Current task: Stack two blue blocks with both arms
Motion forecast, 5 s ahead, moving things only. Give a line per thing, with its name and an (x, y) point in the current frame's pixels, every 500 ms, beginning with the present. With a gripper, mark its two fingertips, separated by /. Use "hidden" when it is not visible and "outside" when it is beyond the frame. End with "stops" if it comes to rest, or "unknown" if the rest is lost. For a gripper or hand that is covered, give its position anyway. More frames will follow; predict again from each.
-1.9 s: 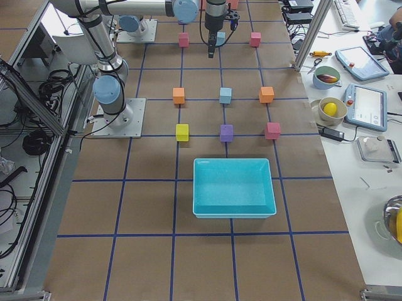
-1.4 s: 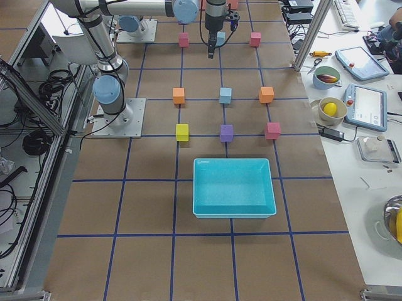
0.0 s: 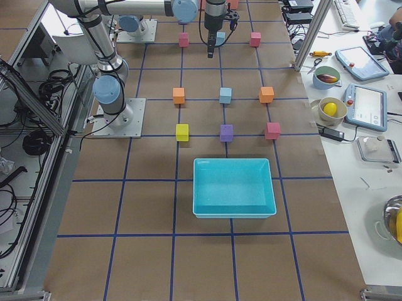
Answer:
light blue block: (225, 95) (225, 95) (225, 95) (225, 95) (225, 95) (225, 95) (226, 95) (227, 95) (228, 95) (231, 83) (236, 67)
left gripper (near arm): (210, 58)/(210, 53) (210, 58)/(210, 53) (210, 58)/(210, 53) (209, 58)/(209, 53) (213, 63)/(213, 58) (223, 76)/(224, 70) (228, 85)/(229, 79) (227, 91)/(228, 85) (226, 96)/(228, 90) (228, 86)/(231, 80) (233, 70)/(235, 64)

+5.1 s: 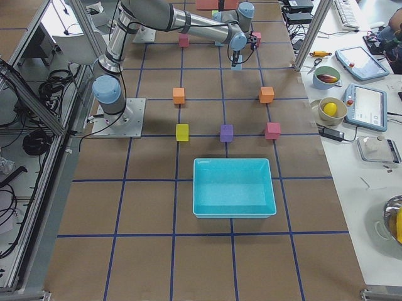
light blue block: (237, 63) (229, 64) (225, 65) stops
light blue block: (220, 39) hidden hidden hidden hidden (223, 37) (225, 44) (227, 51) (227, 55) stops
left gripper (near arm): (234, 66)/(236, 60) (227, 67)/(229, 61) (223, 68)/(225, 62) (224, 67)/(226, 61) (229, 64)/(230, 59) (233, 61)/(234, 56) (228, 58)/(229, 53) (222, 54)/(223, 49) (220, 54)/(221, 49) (220, 57)/(221, 52) (218, 57)/(219, 52)
right gripper (far arm): (220, 14)/(220, 9) (220, 31)/(220, 26) (220, 40)/(220, 35) (221, 41)/(221, 36) (222, 40)/(222, 35) (223, 40)/(223, 35) (225, 46)/(225, 41) (227, 52)/(227, 47) (227, 56)/(227, 51) stops

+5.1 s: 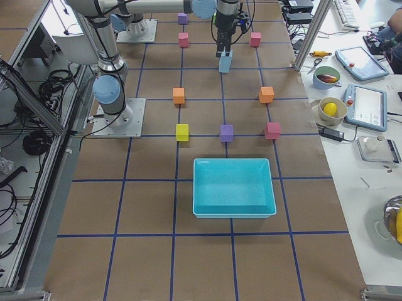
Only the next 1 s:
right gripper (far arm): (227, 56)/(227, 51) (226, 44)/(226, 39) (225, 33)/(225, 28)

